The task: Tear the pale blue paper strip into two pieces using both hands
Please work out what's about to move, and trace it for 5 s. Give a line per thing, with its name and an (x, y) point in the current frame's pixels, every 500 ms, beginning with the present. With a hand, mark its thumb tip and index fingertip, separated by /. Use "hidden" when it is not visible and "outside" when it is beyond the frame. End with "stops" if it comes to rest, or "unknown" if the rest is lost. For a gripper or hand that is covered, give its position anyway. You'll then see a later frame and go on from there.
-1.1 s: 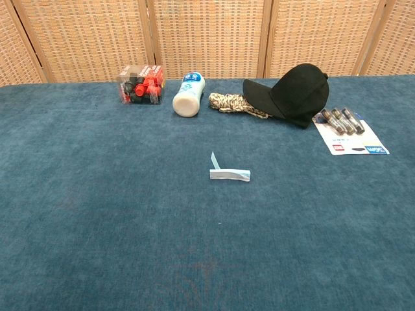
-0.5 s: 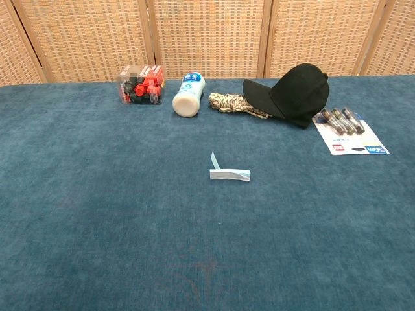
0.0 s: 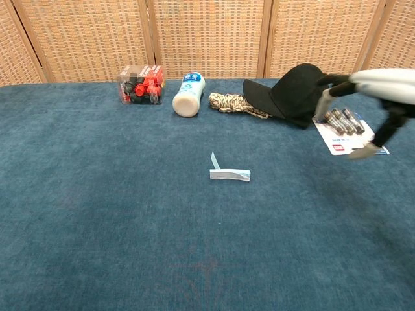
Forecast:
pale blue paper strip: (230, 174) (230, 174) (230, 174) (230, 174) (229, 174) (228, 175) (221, 160) (215, 144) (216, 137) stops
narrow pale blue paper piece: (215, 161) (215, 161) (215, 161) (215, 161) (215, 161) (212, 161) (202, 147) (191, 133) (195, 126) stops
left robot hand: outside outside outside outside outside outside outside (10, 75)/(23, 36) (119, 112)/(141, 81) (154, 124)/(171, 97) (177, 127)/(191, 105)
right robot hand: (349, 156)/(318, 121) (252, 158)/(244, 141) (251, 174)/(245, 158) (248, 179)/(243, 164) (242, 179)/(240, 168) (241, 177)/(241, 170) (235, 160)/(235, 154) (230, 143)/(231, 137) (231, 135)/(231, 130) stops

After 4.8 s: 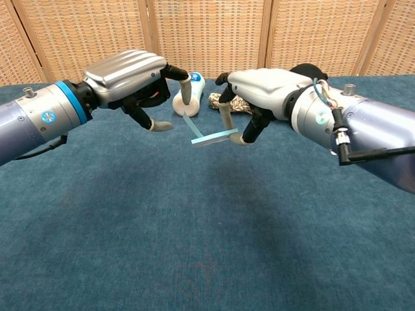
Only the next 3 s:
pale blue paper strip: (215, 137) (218, 133) (223, 129) (234, 121) (253, 121) (277, 140) (285, 161)
narrow pale blue paper piece: (193, 126) (196, 123) (198, 120) (201, 118) (177, 117) (139, 130) (134, 152)
left robot hand: (172, 126)/(187, 104) (185, 127)/(198, 107) (191, 121)/(194, 114) (191, 120)/(190, 115) (166, 118)/(163, 115) (115, 117)/(125, 87) (88, 117)/(117, 46)
right robot hand: (230, 137)/(230, 131) (233, 131)/(234, 126) (238, 128)/(239, 122) (249, 121)/(250, 115) (269, 121)/(269, 114) (296, 124)/(288, 94) (311, 124)/(292, 58)

